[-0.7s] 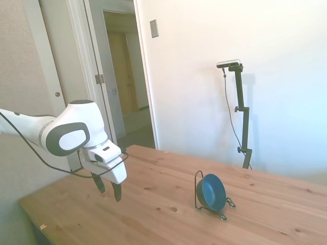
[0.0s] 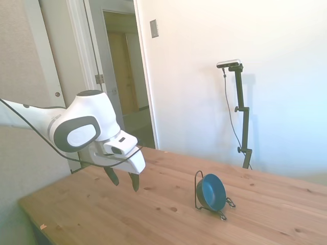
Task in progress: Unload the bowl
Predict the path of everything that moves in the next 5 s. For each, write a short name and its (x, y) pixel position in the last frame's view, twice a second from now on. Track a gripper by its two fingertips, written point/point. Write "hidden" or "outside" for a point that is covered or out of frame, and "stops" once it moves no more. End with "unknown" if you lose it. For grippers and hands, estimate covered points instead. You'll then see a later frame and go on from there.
gripper: (136, 189)/(118, 183) (168, 188)/(145, 184) (189, 184)/(165, 180) (202, 187)/(177, 183) (212, 189)/(187, 184) (215, 188)/(190, 183) (217, 195)/(193, 190) (216, 193)/(194, 189) (211, 193)/(192, 190) (209, 197)/(198, 195) (204, 194)/(203, 194)

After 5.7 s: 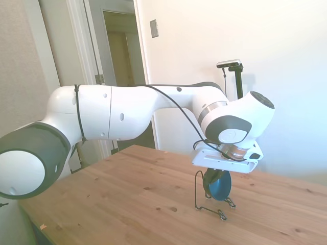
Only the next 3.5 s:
blue bowl: (217, 183) (209, 175) (201, 166) (188, 185) (175, 204) (169, 212) (167, 213) (166, 213)
gripper: (208, 184)/(208, 184) (209, 173)/(209, 173) (186, 162)/(186, 162) (153, 182)/(153, 182) (150, 208)/(150, 208) (153, 211)/(153, 211) (152, 215)/(148, 214) (154, 208)/(140, 204)

